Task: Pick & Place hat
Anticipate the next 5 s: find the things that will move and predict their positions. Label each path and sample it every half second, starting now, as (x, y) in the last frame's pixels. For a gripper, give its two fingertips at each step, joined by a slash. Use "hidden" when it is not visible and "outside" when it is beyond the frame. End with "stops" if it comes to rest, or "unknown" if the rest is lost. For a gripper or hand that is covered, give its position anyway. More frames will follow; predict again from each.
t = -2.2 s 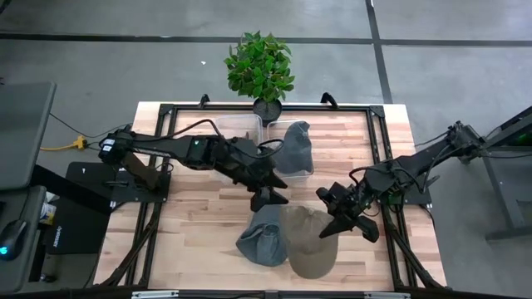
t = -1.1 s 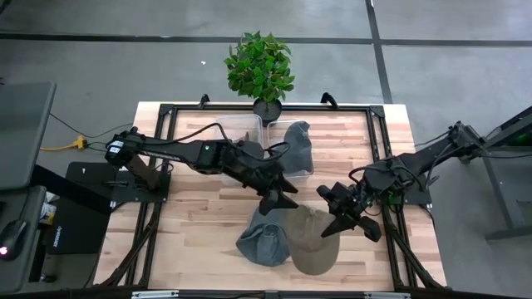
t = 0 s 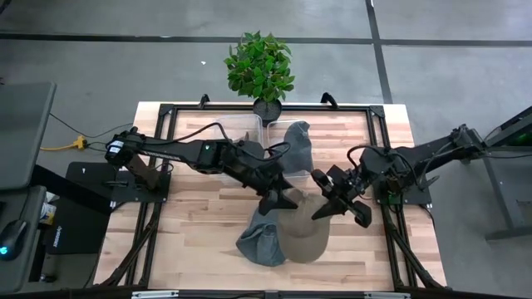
beige cap: (303, 225) (301, 222) (299, 220) (297, 215) (295, 203) (284, 195) (278, 180) (277, 153) (281, 151) (280, 147) (273, 130)
robot's left gripper: (296, 195)/(297, 208) (292, 201)/(293, 213) (292, 204)/(292, 211) (290, 200)/(290, 200) (289, 197)/(289, 197) (285, 193)/(285, 193) (289, 161)/(289, 161) (285, 133)/(285, 133) (284, 132)/(284, 132) (283, 126)/(283, 126) (283, 116)/(283, 116)
robot's right gripper: (313, 217)/(313, 217) (310, 210)/(310, 210) (307, 206)/(307, 206) (307, 206)/(307, 206) (302, 195)/(301, 195) (313, 171)/(312, 167) (316, 166)/(317, 163) (307, 165)/(308, 163) (293, 176)/(297, 166) (297, 179)/(304, 163) (288, 169)/(298, 157)

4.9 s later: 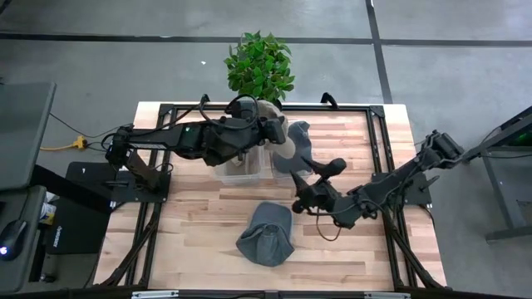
beige cap: (273, 129) (275, 135) (281, 141) (290, 146) stops
robot's left gripper: (283, 116)/(283, 116) (285, 118)/(285, 118) (288, 123)/(288, 123) (288, 127)/(288, 127) (276, 131)/(276, 131) (278, 146)/(278, 146) (285, 170)/(285, 170) (280, 176)/(280, 176) (253, 172)/(253, 172) (238, 176)/(238, 176) (234, 177)/(234, 177)
robot's right gripper: (291, 169)/(301, 156) (281, 161)/(291, 149) (277, 147)/(288, 136) (291, 142)/(295, 139) (308, 140)/(317, 136) (334, 111)/(347, 106) (322, 123)/(334, 119) (299, 132)/(308, 126) (292, 123)/(299, 119) (302, 120)/(312, 116) (304, 129)/(315, 124)

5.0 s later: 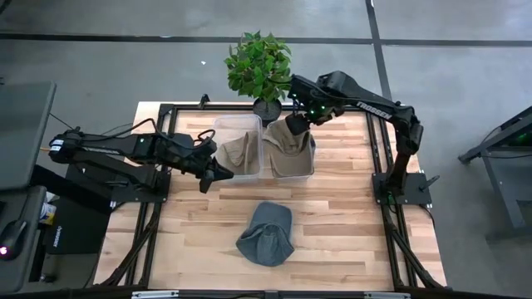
beige cap: (288, 147) (288, 147) (292, 143) (296, 139) (304, 141) (299, 158) (288, 170) (283, 171) (279, 172) (273, 169) (268, 164)
robot's left gripper: (234, 177)/(234, 177) (234, 177)/(234, 177) (234, 177)/(234, 177) (234, 177)/(234, 177) (235, 175)/(235, 175) (238, 172)/(238, 172) (239, 167)/(240, 168) (249, 166)/(249, 175) (254, 165)/(254, 176) (258, 164)/(259, 177) (259, 160)/(262, 174)
robot's right gripper: (304, 129)/(315, 124) (304, 136)/(315, 132) (308, 135)/(309, 134) (311, 133)/(311, 132) (320, 130)/(320, 130) (318, 146)/(318, 146) (310, 161)/(310, 161) (302, 164)/(302, 164) (299, 157)/(299, 156) (290, 152)/(290, 152) (285, 150)/(285, 150)

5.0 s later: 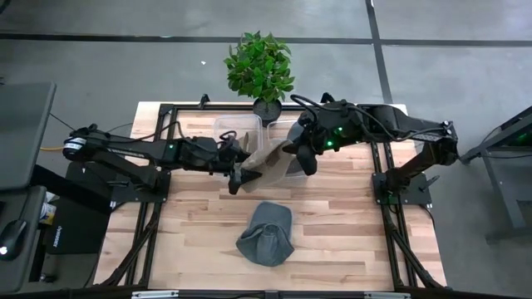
beige cap: (268, 164) (265, 164) (264, 160) (258, 158) (242, 158) (233, 152) (234, 147) (238, 148) stops
robot's left gripper: (259, 160)/(262, 174) (260, 161)/(260, 162) (259, 157)/(259, 157) (245, 149)/(245, 149) (237, 144)/(237, 144) (230, 137)/(230, 137) (233, 129)/(233, 129) (239, 131)/(239, 131) (233, 129)/(233, 129) (221, 121)/(221, 121) (255, 139)/(255, 139)
robot's right gripper: (285, 150)/(285, 150) (283, 149)/(283, 149) (284, 148)/(284, 148) (284, 146)/(285, 146) (279, 147)/(283, 137) (284, 152)/(288, 142) (284, 153)/(289, 144) (286, 152)/(291, 142) (286, 153)/(291, 143) (286, 152)/(291, 142) (294, 151)/(301, 143)

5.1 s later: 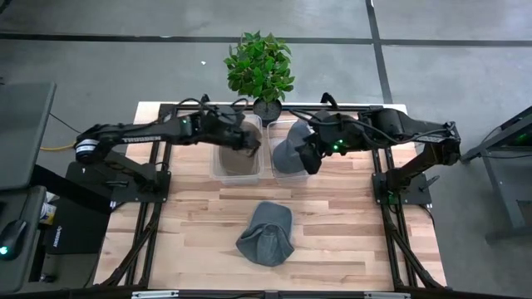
robot's left gripper: (260, 143)/(260, 143) (261, 144)/(261, 144) (259, 139)/(259, 139) (259, 149)/(259, 149) (246, 198)/(246, 198) (232, 232)/(232, 232) (234, 247)/(234, 247) (234, 247)/(239, 254) (233, 237)/(241, 251) (239, 232)/(246, 245) (243, 236)/(250, 249)
robot's right gripper: (297, 150)/(304, 142) (298, 150)/(305, 142) (298, 150)/(306, 142) (312, 148)/(320, 139) (322, 170)/(330, 160) (316, 197)/(322, 188) (326, 204)/(331, 194) (331, 209)/(336, 198) stops

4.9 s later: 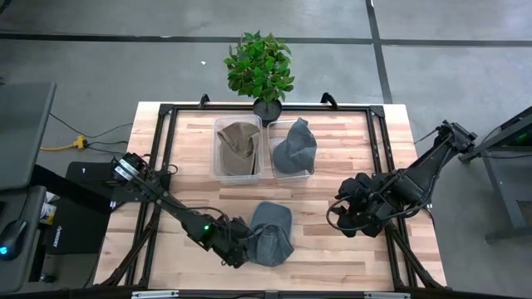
blue-grey cap: (267, 235) (267, 235) (268, 235) (274, 235) (284, 234) (302, 218) (307, 210) (309, 205) (310, 200) (311, 194) (313, 188)
robot's left gripper: (241, 236)/(247, 250) (243, 235)/(250, 247) (245, 243)/(245, 243) (255, 241)/(255, 241) (278, 230)/(278, 230) (294, 209)/(294, 209) (299, 200)/(299, 200) (300, 197)/(300, 197) (303, 192)/(303, 192) (305, 186)/(305, 186) (308, 176)/(308, 176)
robot's right gripper: (331, 209)/(336, 199) (331, 209)/(336, 199) (330, 209)/(335, 199) (329, 211)/(334, 200) (325, 215)/(329, 204) (323, 229)/(323, 216) (324, 228)/(324, 215) (325, 228)/(324, 215) (323, 227)/(320, 212) (331, 222)/(328, 206) (324, 211)/(323, 194)

